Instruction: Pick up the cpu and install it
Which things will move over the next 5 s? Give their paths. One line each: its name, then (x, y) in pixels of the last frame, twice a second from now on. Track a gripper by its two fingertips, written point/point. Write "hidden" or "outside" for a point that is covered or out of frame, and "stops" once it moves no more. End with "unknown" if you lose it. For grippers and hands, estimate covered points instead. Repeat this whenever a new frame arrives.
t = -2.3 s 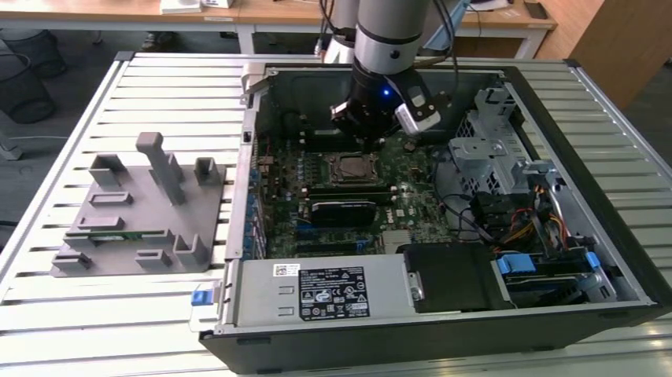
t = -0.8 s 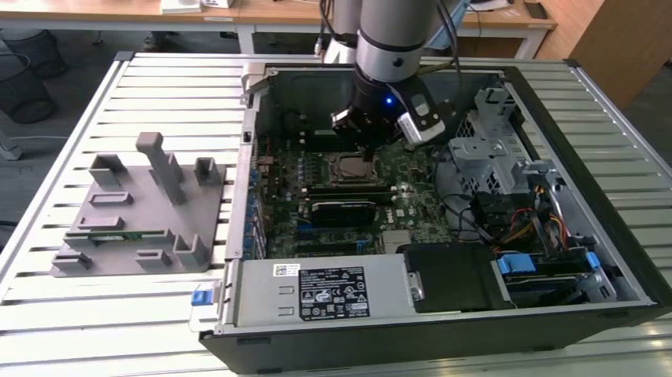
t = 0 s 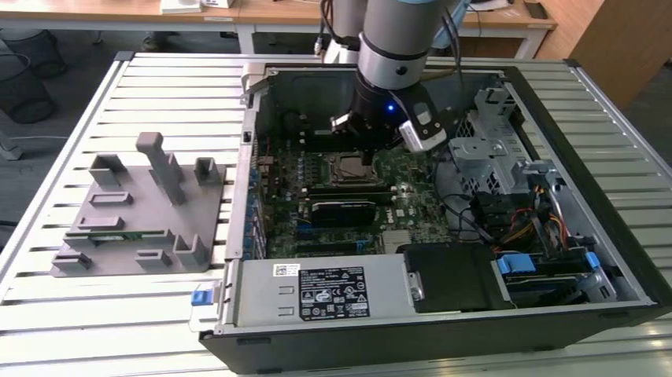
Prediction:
gripper: (365, 165)/(365, 166) (365, 169)/(364, 169) (363, 173)/(362, 173) (358, 175)/(358, 175) (349, 176)/(349, 176) (347, 178)/(347, 178) (347, 181)/(346, 181) (346, 182)/(346, 182) (343, 181)/(343, 181) (341, 184)/(341, 184) (340, 187)/(340, 187)

